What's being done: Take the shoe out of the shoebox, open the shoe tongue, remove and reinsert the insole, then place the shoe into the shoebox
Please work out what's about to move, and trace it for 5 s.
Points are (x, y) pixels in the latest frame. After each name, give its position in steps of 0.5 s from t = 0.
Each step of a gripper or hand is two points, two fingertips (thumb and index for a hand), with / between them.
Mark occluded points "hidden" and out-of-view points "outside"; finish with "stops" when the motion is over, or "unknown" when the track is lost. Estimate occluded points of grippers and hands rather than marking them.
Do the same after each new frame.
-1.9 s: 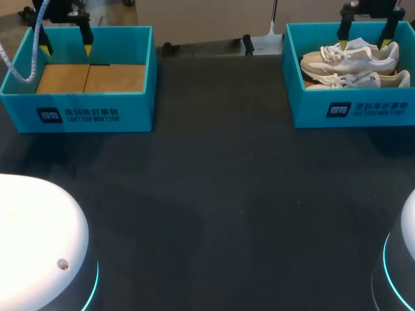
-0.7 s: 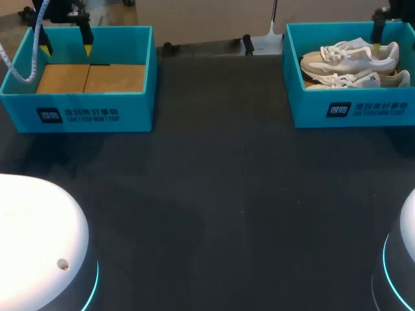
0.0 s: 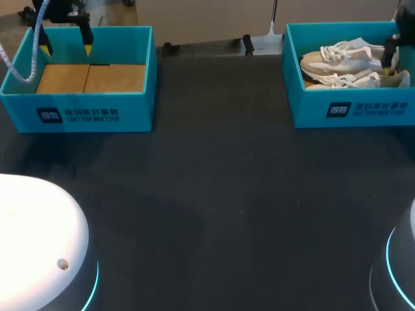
white sneaker: (358, 86) (358, 86) (358, 86) (358, 86) (358, 86) (361, 82) (366, 72) (367, 52) (365, 37) (362, 39) (343, 54)
robot's right gripper: (388, 74)/outside (389, 83)/outside (392, 89)/outside (390, 96)/(414, 93) (401, 98)/(406, 98) (408, 92)/(413, 91) outside outside outside outside (403, 52)/(410, 51)

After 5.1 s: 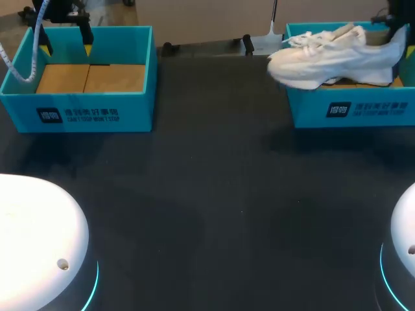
white sneaker: (338, 58) (281, 98) (229, 135) (220, 150) (211, 164) (205, 179) (209, 194) (209, 204) stops
robot's right gripper: (396, 58)/(403, 57) (343, 98)/(351, 97) (298, 133)/(306, 132) (280, 150)/(287, 148) (272, 150)/(279, 149) (269, 172)/(275, 171) (269, 190)/(275, 189) (268, 202)/(274, 202) (258, 199)/(277, 197) (244, 191)/(277, 176) (230, 200)/(253, 170)

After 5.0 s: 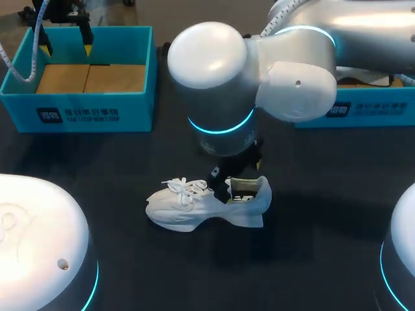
robot's right gripper: (230, 200)/(253, 170) (233, 202)/(249, 169) (239, 200)/(246, 166) (269, 196)/(268, 164) (286, 197)/(280, 166) (292, 199)/(287, 169) (295, 204)/(291, 175) (294, 203)/(291, 173) (277, 207)/(278, 178) (263, 215)/(264, 185) (249, 219)/(251, 190)

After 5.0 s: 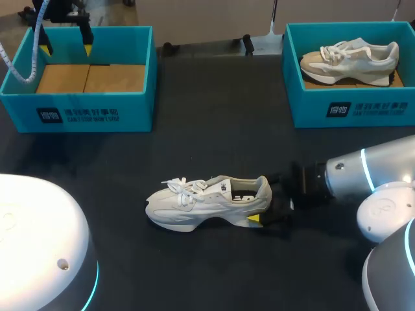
robot's left gripper: (53, 54)/(87, 53) (53, 54)/(87, 53) (53, 54)/(87, 53) (53, 54)/(87, 53) (73, 65)/(109, 62) (103, 90)/(139, 90) (117, 103)/(155, 102) (118, 102)/(156, 102) (135, 118)/(173, 116) (164, 145)/(202, 145) (188, 165)/(225, 167)
robot's right gripper: (249, 219)/(251, 190) (242, 219)/(242, 193) (244, 216)/(241, 191) stops

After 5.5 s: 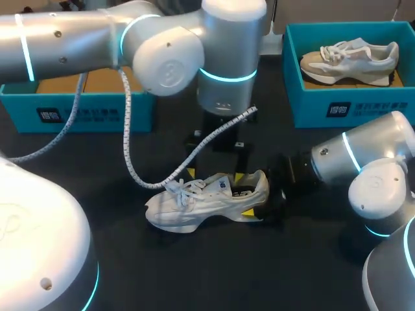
hand on the right: outside outside outside outside outside outside outside outside outside (252, 2)/(254, 19) (240, 41)/(245, 52)
robot's left gripper: (196, 175)/(232, 178) (200, 181)/(235, 186) (194, 185)/(228, 193) (184, 181)/(217, 188) (193, 186)/(201, 187) (180, 188)/(181, 188) (167, 199)/(169, 199) (151, 211)/(166, 211) (150, 196)/(183, 195) (161, 164)/(196, 175) (178, 150)/(203, 174)

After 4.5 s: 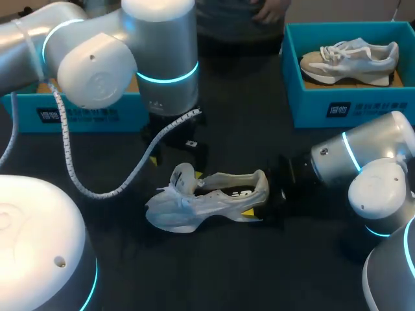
hand on the left: outside outside outside outside outside outside (181, 43)/(173, 51) (236, 28)/(226, 38) (256, 17)/(245, 27) (235, 19)/(224, 30) (185, 35)/(177, 45)
hand on the right: (252, 2)/(254, 19) (240, 41)/(245, 52) outside outside outside (217, 36)/(225, 47) (286, 21)/(294, 28) outside outside outside outside
robot's left gripper: (161, 164)/(196, 175) (178, 150)/(203, 174) (193, 142)/(209, 172) (221, 155)/(225, 170) (223, 167)/(223, 167) (230, 183)/(230, 183) (229, 195)/(229, 195) (227, 195)/(227, 195) (228, 202)/(228, 204) (226, 191)/(223, 212) (225, 194)/(223, 212)

